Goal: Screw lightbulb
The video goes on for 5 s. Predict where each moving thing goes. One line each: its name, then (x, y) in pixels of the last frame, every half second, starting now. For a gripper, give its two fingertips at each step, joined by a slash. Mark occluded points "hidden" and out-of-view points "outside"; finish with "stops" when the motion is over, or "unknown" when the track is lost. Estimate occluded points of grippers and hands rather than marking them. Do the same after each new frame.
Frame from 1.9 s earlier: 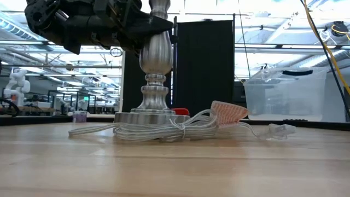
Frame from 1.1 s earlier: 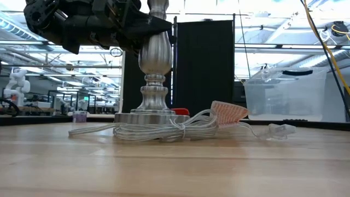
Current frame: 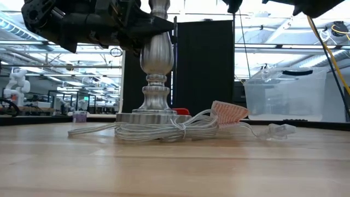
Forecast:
bundled power cord with tag and plug: (185, 126) (191, 126) (196, 126) stops
left gripper: (173, 25)/(177, 39) (175, 32)/(174, 44) (177, 38)/(172, 48) (177, 38)/(172, 48) (177, 38)/(172, 48) (176, 35)/(172, 46) (176, 33)/(173, 44) (177, 32)/(174, 44) stops

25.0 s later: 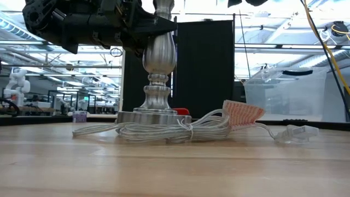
silver metal table lamp: (159, 66) (157, 66) (157, 66) (157, 66) (157, 66) (157, 66) (157, 66) (158, 62) (162, 48) (161, 57) (160, 62)
bundled power cord with tag and plug: (195, 127) (195, 127) (195, 127) (195, 127) (195, 127) (195, 127) (195, 127) (198, 128) (207, 132) stops
white light bulb: hidden hidden hidden hidden (211, 1) (215, 36) (233, 72) (245, 89) (247, 102) (244, 107) (242, 109)
left gripper: (177, 26)/(177, 40) (175, 26)/(177, 41) (175, 26)/(177, 41) (175, 26)/(177, 41) (175, 26)/(177, 41) (175, 26)/(177, 41) (175, 26)/(177, 41) (174, 21)/(177, 36) (173, 2)/(177, 20) (175, 13)/(178, 29) (175, 18)/(178, 34)
right gripper: outside outside outside outside outside (214, 54)/(215, 60) (232, 83)/(231, 88) (246, 99)/(240, 103) (257, 111)/(246, 112) (257, 115)/(245, 115) (256, 118)/(244, 117)

